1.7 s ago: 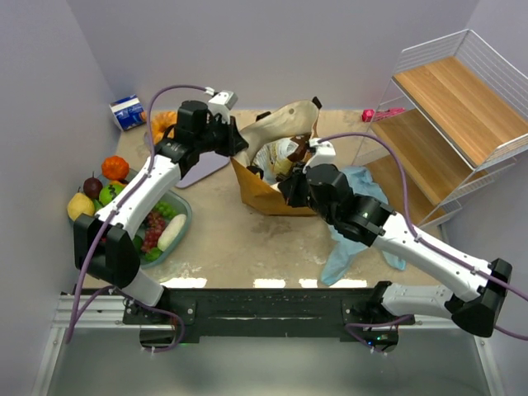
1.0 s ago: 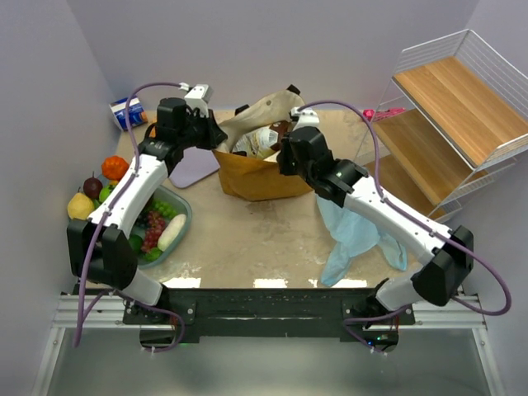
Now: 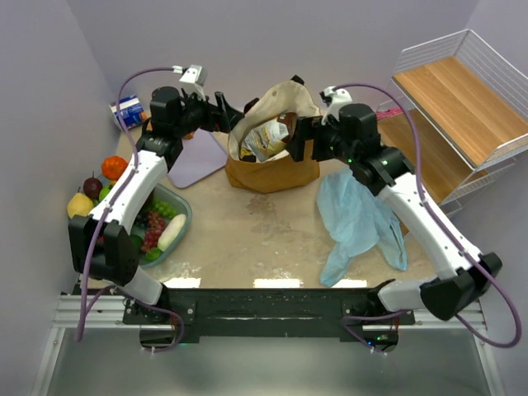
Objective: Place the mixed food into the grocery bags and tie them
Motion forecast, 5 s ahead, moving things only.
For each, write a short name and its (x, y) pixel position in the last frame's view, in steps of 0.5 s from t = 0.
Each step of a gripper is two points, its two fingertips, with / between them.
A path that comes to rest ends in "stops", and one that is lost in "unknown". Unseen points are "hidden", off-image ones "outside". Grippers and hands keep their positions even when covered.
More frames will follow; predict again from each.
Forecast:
light blue plastic bag: (357, 221) (357, 221) (357, 221) (357, 221) (325, 232) (289, 240) (284, 236) (285, 231) (284, 226) (281, 216) (287, 204)
robot's left gripper: (221, 109)/(243, 114) (198, 134)/(224, 141) (191, 194)/(216, 199) (194, 195)/(217, 202) (223, 205)/(242, 219) (235, 225)/(251, 239) (230, 221)/(247, 231) (246, 224)/(246, 224) (253, 217)/(253, 217) (249, 217)/(249, 217) (233, 206)/(233, 206)
robot's right gripper: (288, 146)/(316, 141) (307, 179)/(336, 176) (319, 221)/(348, 221) (327, 242)/(353, 236) (305, 231)/(305, 231) (259, 212)/(259, 212) (259, 203)/(259, 203) (262, 203)/(280, 200) (242, 245)/(250, 237) (282, 226)/(303, 224) (323, 211)/(354, 215)

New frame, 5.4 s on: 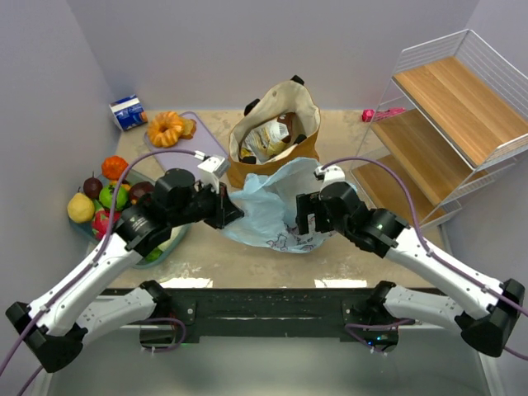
light blue plastic bag: (285, 208) (289, 197) (285, 203) (282, 213) (280, 213) (274, 207) (279, 212) (283, 215) (283, 218) (287, 217) (299, 215)
robot's left gripper: (243, 213)/(243, 213) (240, 202)/(240, 202) (242, 199)/(242, 199) (242, 193)/(242, 193) (240, 188)/(240, 188) (238, 185)/(238, 185) (239, 185)/(239, 185) (241, 190)/(241, 190) (242, 195)/(242, 195) (239, 191)/(240, 193) (208, 150)/(233, 175)
robot's right gripper: (297, 219)/(326, 212) (277, 208)/(298, 187) (249, 195)/(267, 176) (247, 231)/(253, 214) (245, 229)/(252, 217) (256, 241)/(269, 238) (242, 265)/(240, 246) (260, 180)/(278, 158) (277, 185)/(293, 159) (287, 179)/(287, 179) (326, 183)/(326, 183)

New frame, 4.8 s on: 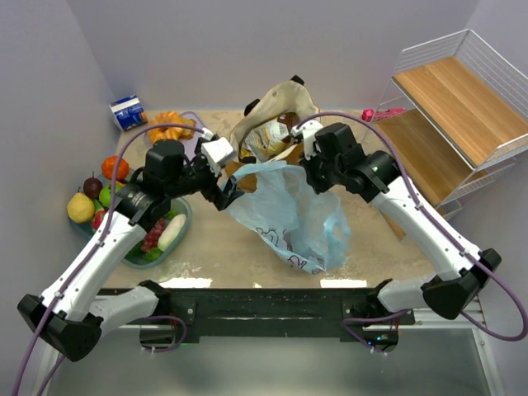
light blue plastic bag: (294, 215) (304, 215) (309, 215) (309, 215) (309, 215) (309, 215) (308, 216) (307, 215) (312, 216) (308, 214) (304, 213)
dark red apple: hidden (142, 195) (142, 195) (142, 195) (142, 195) (143, 196) (157, 187) (249, 160) (304, 191) (301, 211) (298, 231)
robot's left gripper: (225, 165)/(244, 190) (163, 154)/(194, 159) (129, 182)/(159, 175) (130, 186)/(159, 182) (131, 186)/(155, 184) (132, 193)/(154, 191) (138, 180)/(162, 179) (237, 153)/(258, 167) (291, 178)/(312, 199) (214, 134)/(244, 144) (103, 157)/(134, 149)
robot's right gripper: (309, 180)/(309, 180) (327, 182)/(327, 182) (321, 183)/(321, 183) (320, 183)/(320, 183) (320, 184)/(320, 184) (319, 184)/(319, 184) (319, 184)/(319, 184) stops

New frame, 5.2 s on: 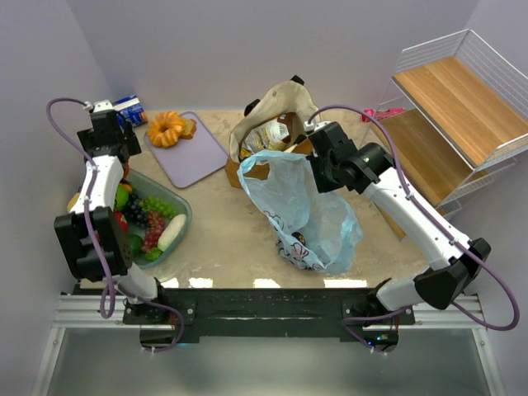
orange tangerine: (115, 168) (116, 169) (118, 169) (134, 154) (205, 151) (282, 195) (307, 228) (312, 230) stops
small green watermelon: (113, 196) (113, 196) (113, 196) hidden hidden (113, 196) (113, 196) hidden (113, 196) (115, 197) (174, 170)
robot's left gripper: (98, 156)/(127, 148) (98, 163)/(127, 155) (104, 167)/(131, 160) (107, 164)/(131, 158) (204, 117)/(230, 130) (296, 184)/(312, 206) (274, 158)/(297, 180) (101, 166)/(132, 156) (92, 190)/(121, 179) (99, 200)/(127, 189) (124, 170)/(151, 164)

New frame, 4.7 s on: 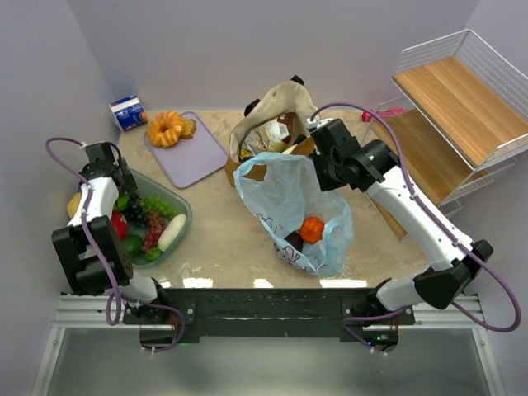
light blue plastic bag: (296, 211) (296, 212) (301, 212) (305, 218) (298, 216) (293, 218) (292, 219) (292, 219) (292, 219) (293, 221) (294, 224)
small green watermelon: (116, 197) (205, 156) (293, 192) (301, 244) (294, 257) (291, 259) stops
yellow pear: (81, 207) (81, 207) (81, 207) (81, 207) (81, 207) hidden hidden hidden (210, 147) (235, 173) (283, 221)
robot's left gripper: (102, 199)/(126, 190) (181, 140)/(209, 144) (309, 180)/(327, 202) (304, 186)/(323, 212) (123, 134)/(157, 130) (64, 200)/(93, 183) (68, 212)/(95, 196) (69, 217)/(90, 203) (119, 160)/(144, 156) (287, 164)/(303, 186) (293, 181)/(317, 204)

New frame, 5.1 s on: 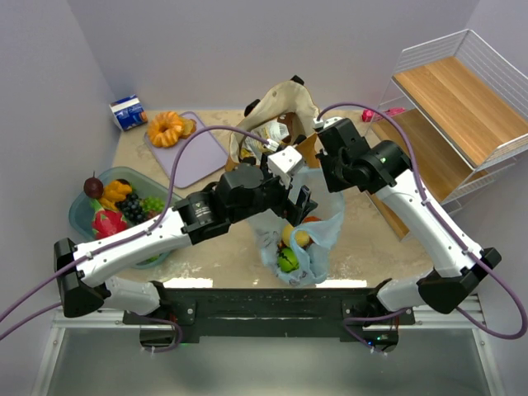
dark purple passion fruit: (92, 187) (92, 187) hidden hidden hidden hidden hidden (301, 208) (295, 219) (290, 230) (290, 230)
robot's left gripper: (293, 180)/(317, 204) (174, 104)/(207, 111) (83, 168)/(114, 158) (80, 187)/(106, 176) (88, 192)/(104, 184) (158, 129)/(177, 130) (303, 174)/(314, 195) (298, 181)/(319, 208) (199, 110)/(232, 125) (107, 164)/(138, 158) (100, 181)/(128, 173)

